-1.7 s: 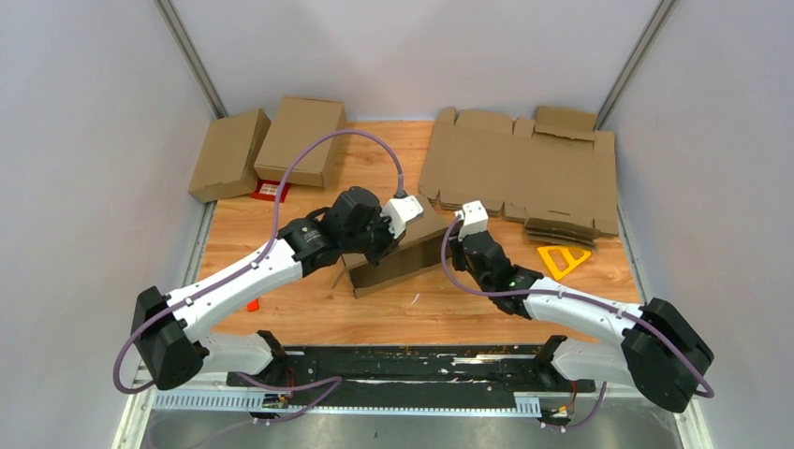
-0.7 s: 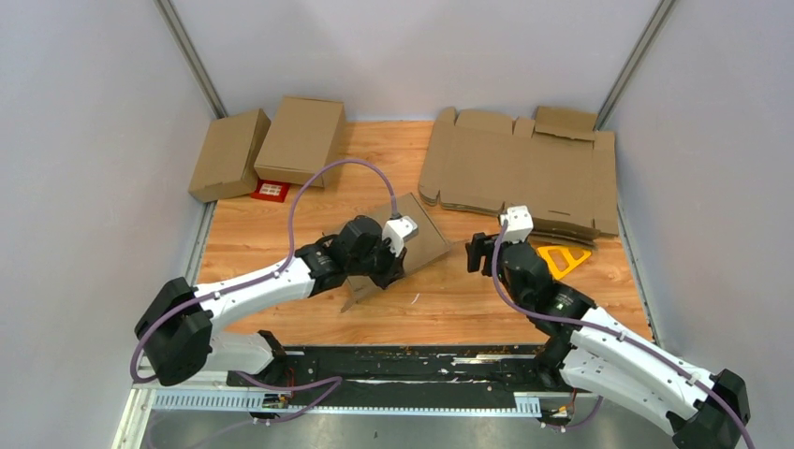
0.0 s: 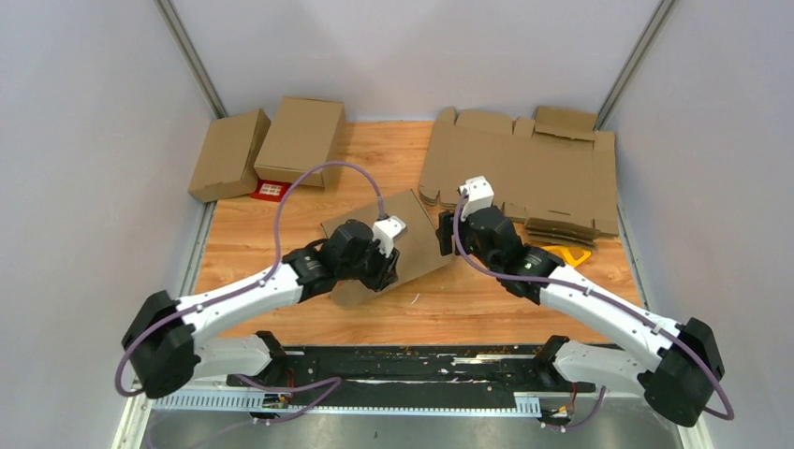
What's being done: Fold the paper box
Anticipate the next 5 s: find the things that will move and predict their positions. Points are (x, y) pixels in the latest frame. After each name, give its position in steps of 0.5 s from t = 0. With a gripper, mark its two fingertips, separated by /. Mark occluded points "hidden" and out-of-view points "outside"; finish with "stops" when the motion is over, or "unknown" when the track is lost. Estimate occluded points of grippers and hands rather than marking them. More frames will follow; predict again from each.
brown cardboard box with flap: (387, 243) (388, 242) (388, 242) (397, 254) (398, 263) (398, 263) (403, 265) (410, 268) (411, 267) (412, 259) (418, 253)
robot's left gripper: (390, 271)/(397, 277) (336, 255)/(356, 258) (333, 257)/(346, 257) (348, 257)/(360, 260) (332, 241)/(358, 249) (324, 264)/(351, 264) (325, 269)/(351, 267) (337, 263)/(357, 263) (334, 269)/(336, 269) (341, 286)/(344, 285) (369, 282)/(370, 282)
robot's right gripper: (438, 231)/(464, 224) (429, 219)/(451, 214) (430, 227)/(438, 226) (444, 259)/(451, 258) (439, 271)/(466, 262) (426, 218)/(451, 214) (419, 223)/(427, 222) (452, 245)/(459, 246) (449, 244)/(458, 244) (454, 238)/(455, 239) (460, 235)/(461, 235)

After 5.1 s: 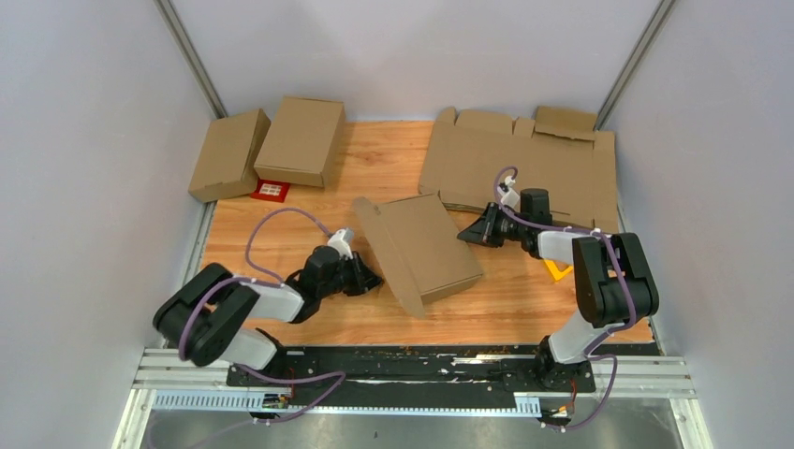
brown cardboard box with flap: (419, 252) (429, 243) (440, 237) (438, 250) (433, 251) (427, 254) (435, 251) (442, 249) (441, 250) (442, 252) (443, 256)
robot's left gripper: (381, 279)/(381, 278) (412, 259)/(412, 259) (423, 255)/(423, 255) (425, 271)/(425, 271) (412, 265)/(423, 270) (401, 252)/(423, 262) (409, 244)/(433, 253) (415, 241)/(439, 250) (415, 241)/(440, 250) (416, 242)/(441, 250) (397, 243)/(423, 253)
robot's right gripper: (461, 235)/(462, 235) (459, 239)/(463, 240) (443, 248)/(455, 247) (441, 259)/(453, 256) (445, 256)/(460, 253) (444, 254)/(459, 251) (446, 255)/(461, 252) (463, 232)/(485, 230) (440, 246)/(465, 236) (431, 277)/(461, 257) (444, 279)/(467, 264)

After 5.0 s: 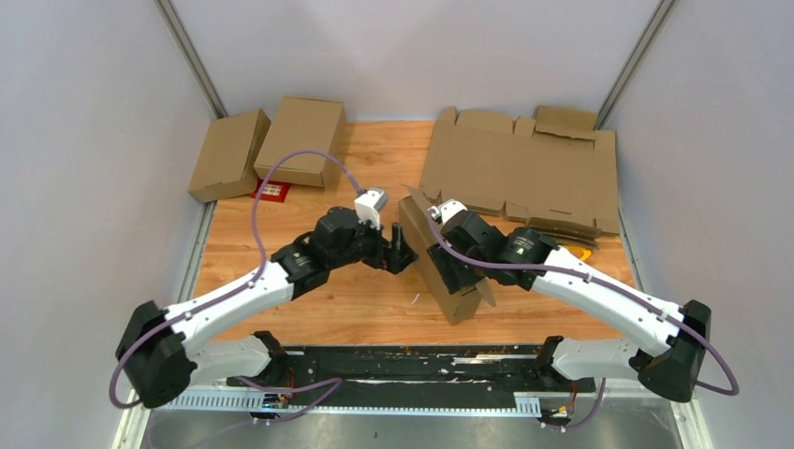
brown cardboard box with flap: (443, 257) (435, 273) (435, 277) (435, 274) (439, 269) (433, 277) (428, 281) (423, 275) (419, 272) stops
robot's left gripper: (390, 243)/(416, 253) (343, 234)/(371, 244) (357, 217)/(380, 231) (338, 217)/(365, 227) (348, 214)/(368, 222) (357, 211)/(372, 223) (366, 213)/(374, 222) (373, 221)/(373, 221) stops
robot's right gripper: (446, 279)/(469, 264) (451, 294)/(469, 275) (453, 298)/(470, 278) (452, 296)/(469, 276) (456, 295)/(472, 274) (451, 301)/(466, 280) (448, 303)/(462, 281) (438, 300)/(456, 275) stops

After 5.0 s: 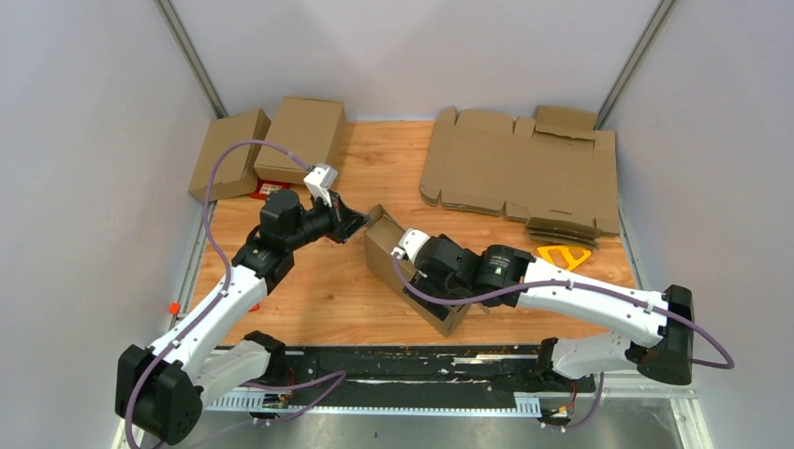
robot's left gripper: (368, 217)/(368, 217) (370, 220)/(370, 220) (365, 224)/(365, 224) (368, 224)/(368, 224) (360, 229)/(360, 229) (355, 229)/(367, 234) (372, 228)/(373, 228) (367, 221)/(367, 221) stops
robot's right gripper: (433, 302)/(454, 270) (432, 302)/(455, 269) (433, 301)/(456, 269) (433, 304)/(455, 272) (433, 303)/(456, 271) (434, 304)/(456, 271) (433, 305)/(455, 272) (434, 304)/(455, 271) (432, 296)/(459, 261) (430, 272)/(463, 243) (437, 256)/(471, 231)

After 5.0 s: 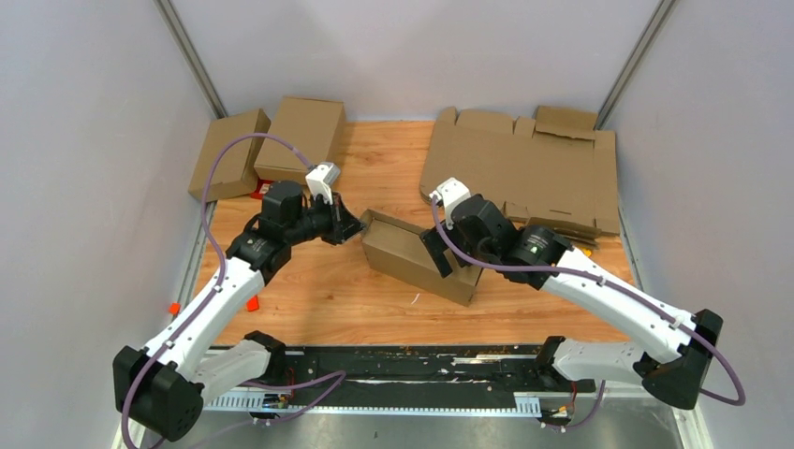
robot's right gripper: (436, 256)/(470, 232) (431, 258)/(464, 233) (436, 258)/(469, 234) (473, 256)/(500, 245) (479, 257)/(489, 256) (481, 253)/(487, 254) (485, 254)/(487, 255) (485, 253)/(487, 254) (485, 255)/(486, 256) (486, 252)/(488, 253) (486, 252)/(500, 254)

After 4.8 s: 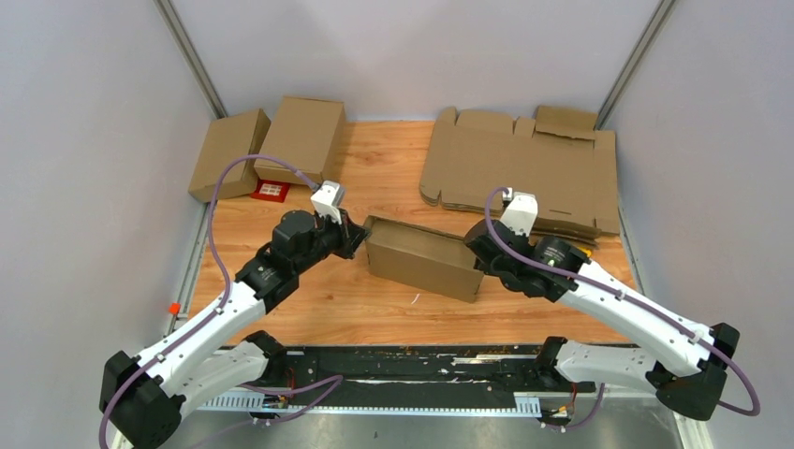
robot's right gripper: (483, 253)/(498, 256) (492, 253)/(493, 253) (492, 253)/(493, 253) (491, 252)/(492, 253) (489, 252)/(490, 252) (487, 251)/(488, 252) (479, 253)/(494, 255) (474, 254)/(515, 248) (462, 232)/(472, 230) (458, 246)/(462, 244) (459, 252)/(478, 247)

